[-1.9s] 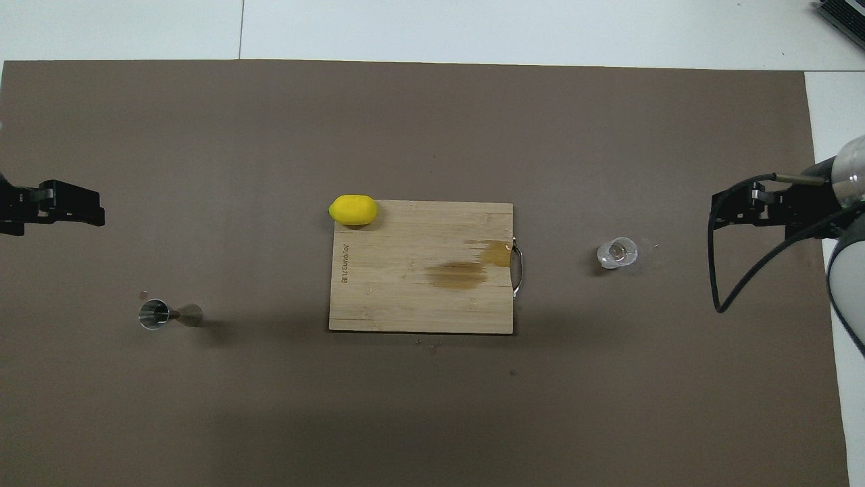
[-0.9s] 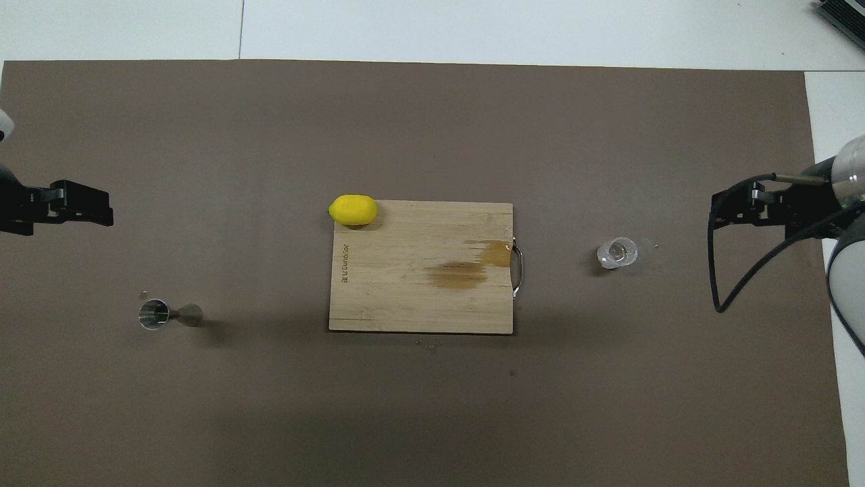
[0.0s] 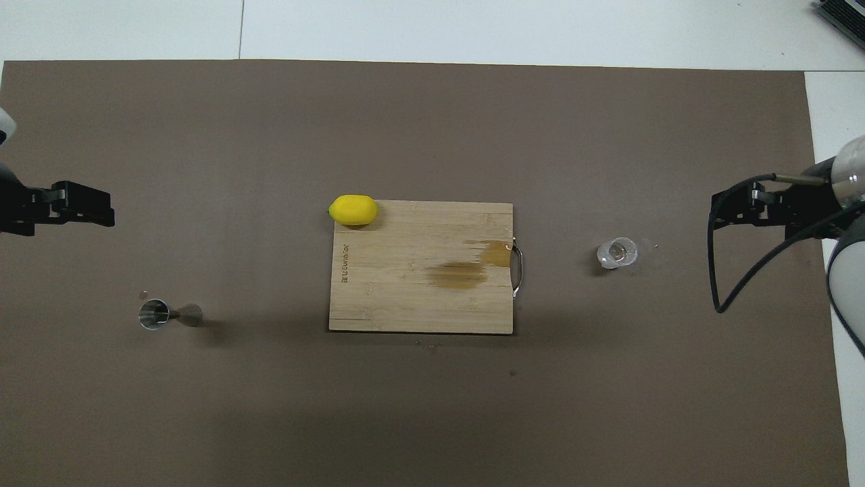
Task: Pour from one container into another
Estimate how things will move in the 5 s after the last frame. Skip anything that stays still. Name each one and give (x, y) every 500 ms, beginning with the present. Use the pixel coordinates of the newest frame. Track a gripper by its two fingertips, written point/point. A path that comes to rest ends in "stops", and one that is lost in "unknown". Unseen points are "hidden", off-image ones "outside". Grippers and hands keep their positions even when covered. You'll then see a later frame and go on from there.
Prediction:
metal jigger: (160, 315) (160, 315) (160, 315) (160, 315) (160, 315) (160, 315) (160, 315) (160, 315) (160, 315) (158, 313) (181, 294)
robot's left gripper: (106, 216)/(30, 226) (86, 228)/(27, 225) (54, 272)/(28, 246) (55, 311)/(55, 270) (101, 331)/(111, 281) (126, 335)/(133, 281) (138, 341)/(145, 286) (151, 344)/(159, 290) (162, 334)/(167, 300) (162, 329)/(166, 300) (175, 311)/(179, 281)

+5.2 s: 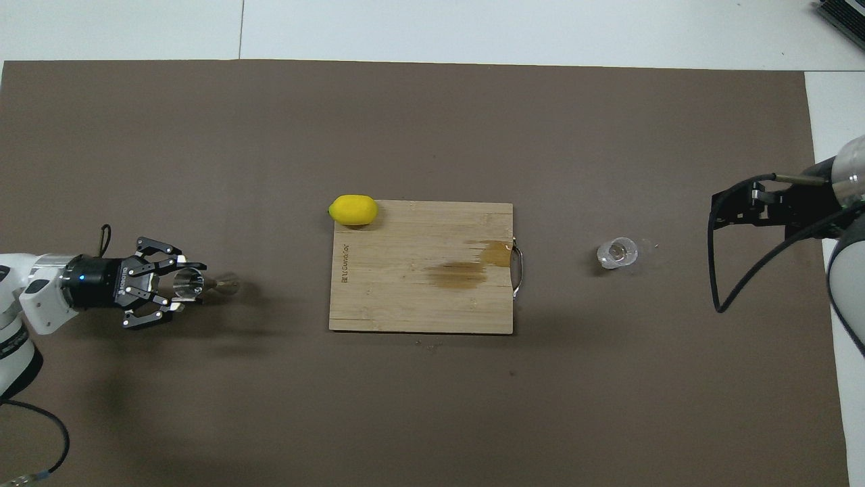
metal jigger: (193, 284) (253, 266) (375, 240) (441, 245) (453, 257) (464, 270) (470, 278) (462, 270) (455, 267) stops
robot's left gripper: (201, 296)/(206, 266) (285, 268)/(289, 237) (394, 247)/(393, 218) (485, 261)/(477, 232) (495, 285)/(485, 257) (491, 285)/(481, 257) (484, 288)/(475, 261) (469, 284)/(454, 244) (427, 271)/(409, 220) (400, 275)/(386, 224) (336, 291)/(331, 239)
robot's right gripper: (786, 233)/(714, 221) (786, 233)/(714, 221) (786, 233)/(714, 221) (786, 233)/(714, 221) (786, 233)/(714, 221) (786, 233)/(714, 221) (786, 233)/(714, 221) (784, 235)/(712, 224) (753, 228)/(697, 202) (697, 251)/(670, 206) (670, 257)/(662, 221)

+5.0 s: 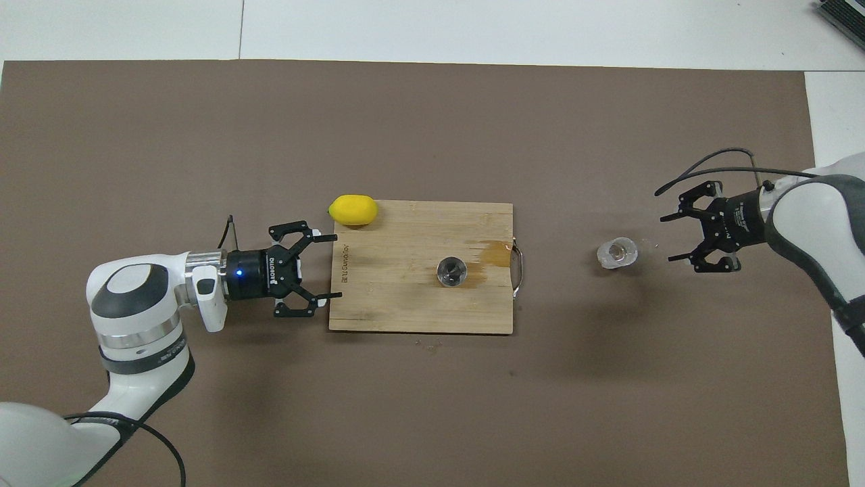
small clear glass: (618, 253) (618, 253) (618, 253) (617, 252) (616, 250) (611, 242) (593, 238) (514, 237) (488, 234) (479, 241) (482, 248)
robot's left gripper: (343, 289)/(338, 237) (251, 308)/(259, 254) (180, 290)/(197, 236) (163, 256)/(164, 205) (152, 239)/(121, 198) (127, 269)/(64, 241) (99, 267)/(24, 248) (81, 253)/(5, 238) (77, 267)/(2, 254) (13, 256)/outside (20, 257)/outside
robot's right gripper: (672, 256)/(663, 220) (650, 269)/(644, 227) (627, 269)/(623, 226) (622, 270)/(617, 227) (613, 263)/(612, 229) (607, 255)/(607, 230) (566, 255)/(563, 229) (515, 253)/(509, 226) (488, 249)/(482, 221) (486, 253)/(478, 226) (489, 259)/(478, 231)

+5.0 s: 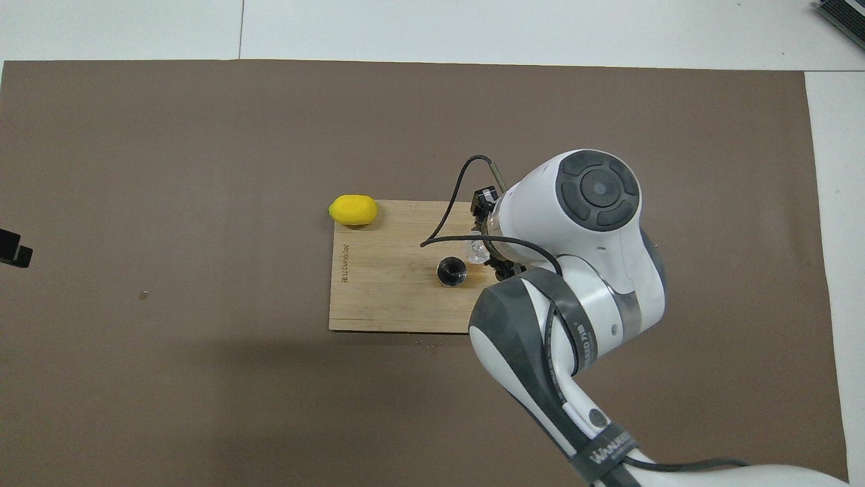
small clear glass: (482, 248) hidden hidden hidden (482, 253) (482, 255) (481, 258) hidden hidden (464, 265) (465, 262)
robot's left gripper: (20, 257)/outside (20, 244)/outside (24, 241)/outside (31, 238)/outside (30, 238)/outside (25, 238)/outside (26, 237)/outside (41, 234)/outside stops
robot's right gripper: (490, 258)/(479, 231) (485, 262)/(471, 235) (483, 265)/(467, 240) (488, 267)/(470, 243) (484, 270)/(465, 246) (483, 272)/(464, 249) (481, 276)/(461, 254) (483, 273)/(463, 250) (476, 277)/(460, 252) (478, 277)/(464, 251) (477, 273)/(467, 245)

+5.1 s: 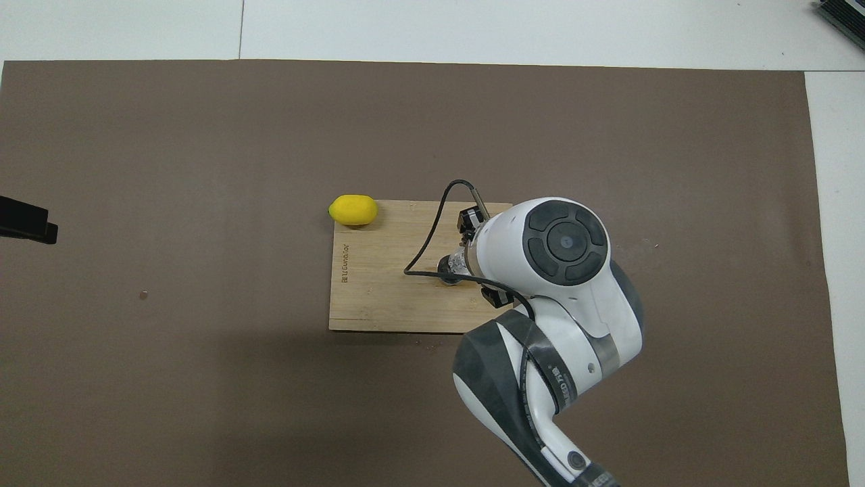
small clear glass: (465, 261) (468, 257) (467, 255) (478, 246) (529, 242) (587, 248) (614, 255) (622, 261) stops
robot's right gripper: (477, 272)/(467, 245) (478, 269)/(470, 240) (475, 268)/(466, 239) (481, 258)/(476, 229) (536, 250)/(534, 222) (590, 262)/(587, 236) (609, 268)/(605, 243) (622, 274)/(616, 247) (657, 276)/(648, 227) (690, 276)/(660, 235) (679, 262)/(626, 242)

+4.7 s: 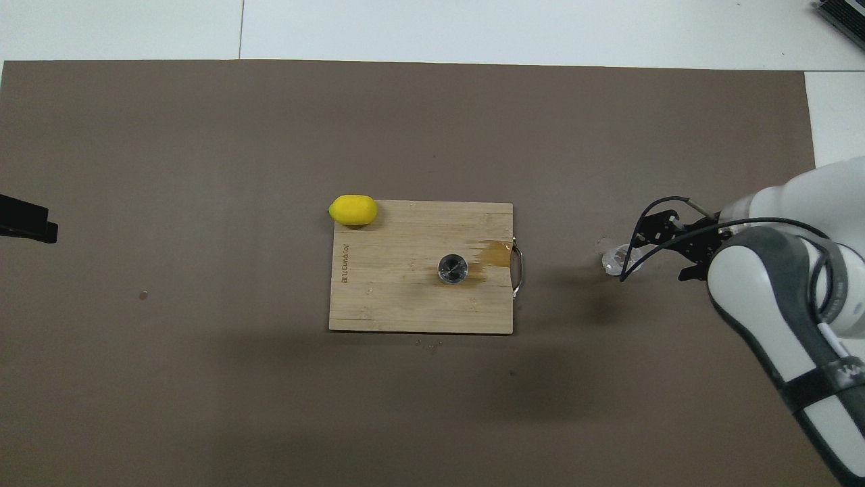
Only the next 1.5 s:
robot's right gripper: (681, 274)/(640, 243) (698, 249)/(641, 229) (758, 222)/(688, 206) (768, 230)/(696, 219)

